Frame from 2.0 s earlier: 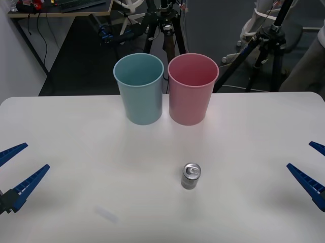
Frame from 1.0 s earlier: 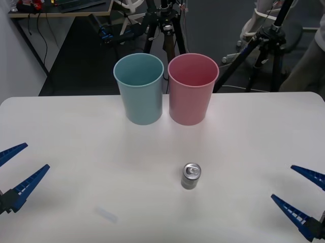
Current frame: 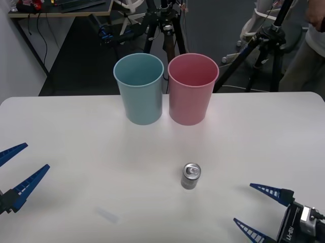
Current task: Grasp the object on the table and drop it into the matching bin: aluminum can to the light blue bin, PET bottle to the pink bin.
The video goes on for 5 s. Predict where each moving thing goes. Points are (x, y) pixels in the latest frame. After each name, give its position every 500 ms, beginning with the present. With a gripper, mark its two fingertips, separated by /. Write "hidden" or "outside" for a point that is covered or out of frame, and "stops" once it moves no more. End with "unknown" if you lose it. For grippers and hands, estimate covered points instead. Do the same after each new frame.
silver aluminum can: (191, 176) (191, 176) (191, 176) (191, 176) (191, 176) (191, 176) (189, 175) (199, 163) (213, 146) (209, 122) (193, 92)
robot's right gripper: (237, 220)/(252, 188) (216, 203)/(234, 175) (197, 195)/(215, 169) (184, 184)/(203, 159) (173, 180)/(192, 156) (173, 179)/(190, 159) (180, 170)/(182, 168) (182, 166)/(183, 164) (199, 143)/(200, 141) (219, 113)/(221, 111) (195, 78)/(197, 77)

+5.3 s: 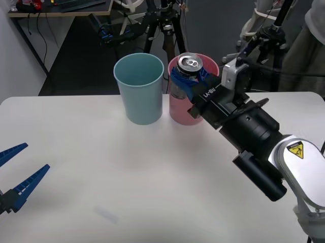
silver aluminum can: (185, 76) (161, 54) (146, 39) (141, 44) hidden hidden hidden hidden hidden hidden hidden
robot's right gripper: (176, 65)/(178, 63) (151, 41)/(153, 40) (139, 30)/(141, 29) (133, 36)/(135, 36) (122, 40)/(142, 32) (116, 41)/(146, 30) (122, 45)/(152, 32) (149, 75)/(177, 57) (198, 112)/(221, 90) (243, 141)/(266, 119) (274, 152)/(299, 133)

